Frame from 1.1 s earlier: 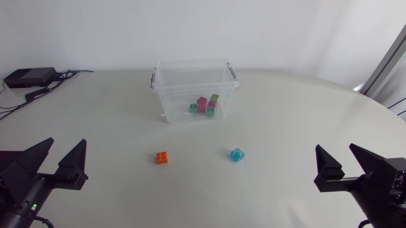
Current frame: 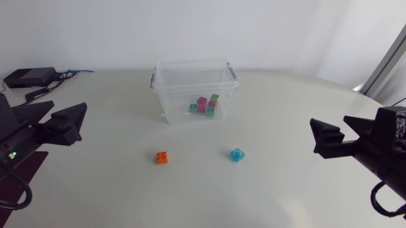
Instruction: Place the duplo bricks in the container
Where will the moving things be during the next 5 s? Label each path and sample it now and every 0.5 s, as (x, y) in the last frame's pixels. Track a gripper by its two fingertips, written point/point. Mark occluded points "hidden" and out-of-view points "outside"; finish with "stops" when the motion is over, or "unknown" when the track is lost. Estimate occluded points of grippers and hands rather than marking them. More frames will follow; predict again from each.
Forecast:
orange duplo brick: (162, 158) (162, 158) (162, 158) (162, 159) (153, 125) (157, 141) (162, 163) (161, 156) (158, 127) (168, 117) (179, 107)
translucent blue duplo brick: (237, 155) (237, 155) (237, 155) (235, 155) (241, 138) (246, 122) (248, 100) (235, 61) hidden hidden hidden
robot's left gripper: (60, 105)/(94, 108) (129, 126)/(147, 143) (158, 153)/(161, 175) (166, 159)/(166, 170) (157, 124)/(156, 133) (167, 155)/(166, 163) (160, 151)/(159, 169) (167, 159)/(166, 169) (159, 101)/(161, 108) (165, 47)/(173, 55) (148, 53)/(168, 63)
robot's right gripper: (305, 123)/(339, 120) (262, 138)/(287, 136) (236, 163)/(254, 151) (232, 167)/(246, 155) (238, 149)/(244, 144) (243, 137)/(250, 131) (247, 106)/(255, 99) (226, 71)/(235, 67) (211, 70)/(218, 67) (208, 71)/(229, 63) (247, 63)/(278, 52)

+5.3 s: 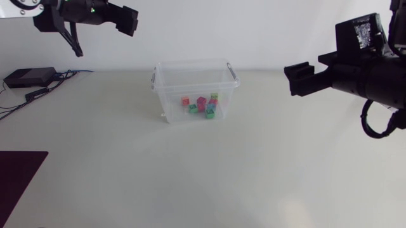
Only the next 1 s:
robot's left gripper: (107, 13)/(138, 27) (40, 44)/(86, 60) (32, 102)/(76, 112)
robot's right gripper: (280, 75)/(316, 63) (313, 111)/(351, 105) (321, 128)/(360, 126)

